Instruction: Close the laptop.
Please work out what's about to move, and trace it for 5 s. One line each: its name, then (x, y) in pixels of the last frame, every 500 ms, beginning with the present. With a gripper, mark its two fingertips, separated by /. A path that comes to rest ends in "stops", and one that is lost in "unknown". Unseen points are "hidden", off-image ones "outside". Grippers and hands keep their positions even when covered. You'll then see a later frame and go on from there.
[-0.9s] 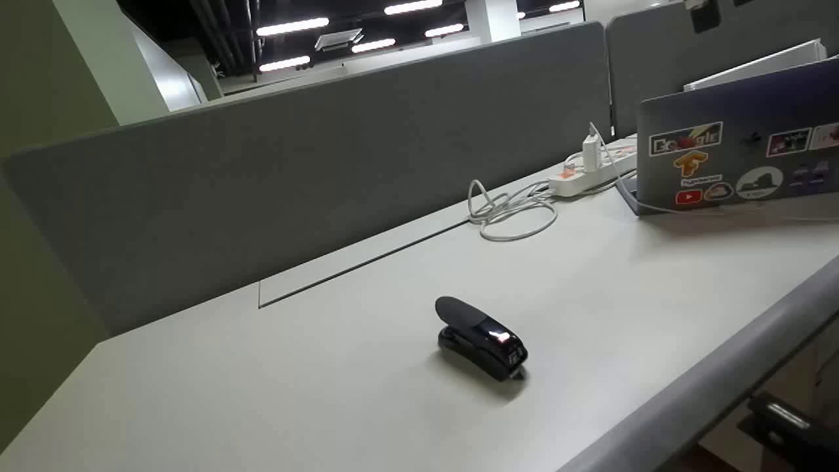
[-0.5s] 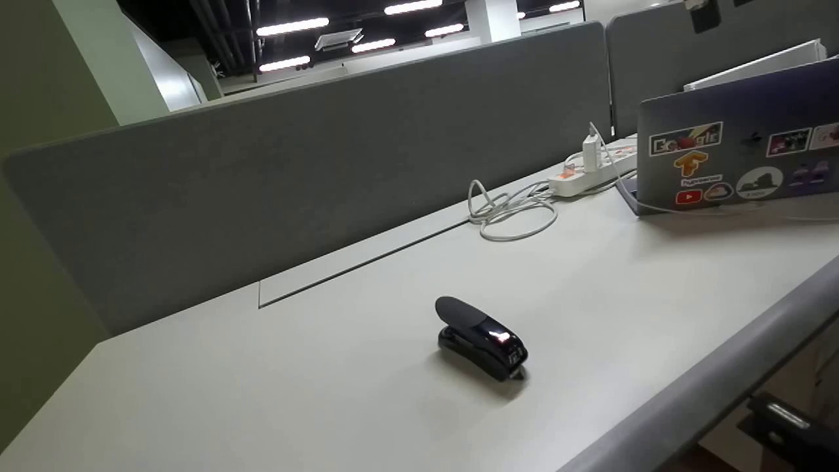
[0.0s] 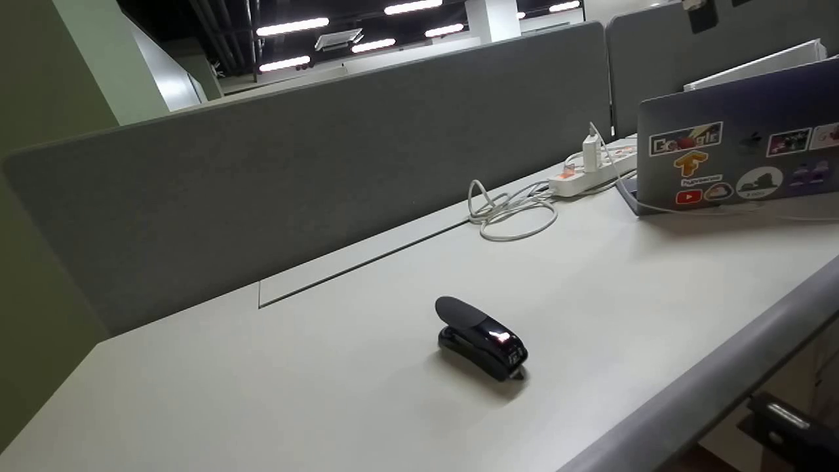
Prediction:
black robot gripper: (704, 30)/(742, 3) (698, 50)/(752, 22) (718, 66)/(780, 45) (730, 78)/(800, 60) (731, 92)/(812, 76) (721, 91)/(804, 78) (723, 86)/(809, 75) (730, 95)/(815, 81) (738, 86)/(815, 67) (745, 79)/(817, 58) (739, 84)/(809, 65)

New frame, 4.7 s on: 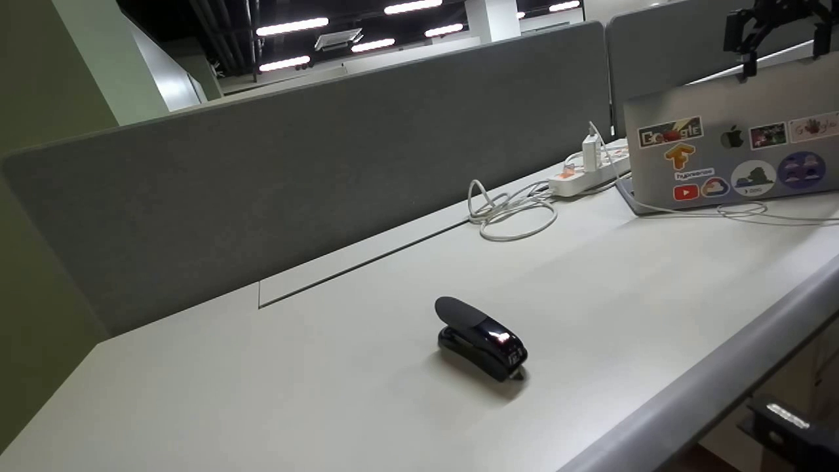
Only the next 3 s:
gray laptop with stickers: (738, 139) (732, 142) (730, 152) (730, 165) (730, 178) (733, 185) (733, 185)
black robot gripper: (749, 76)/(819, 56) (730, 91)/(801, 73) (720, 111)/(788, 95) (713, 134)/(777, 118) (707, 157)/(767, 142) (709, 166)/(767, 153) (697, 147)/(753, 133)

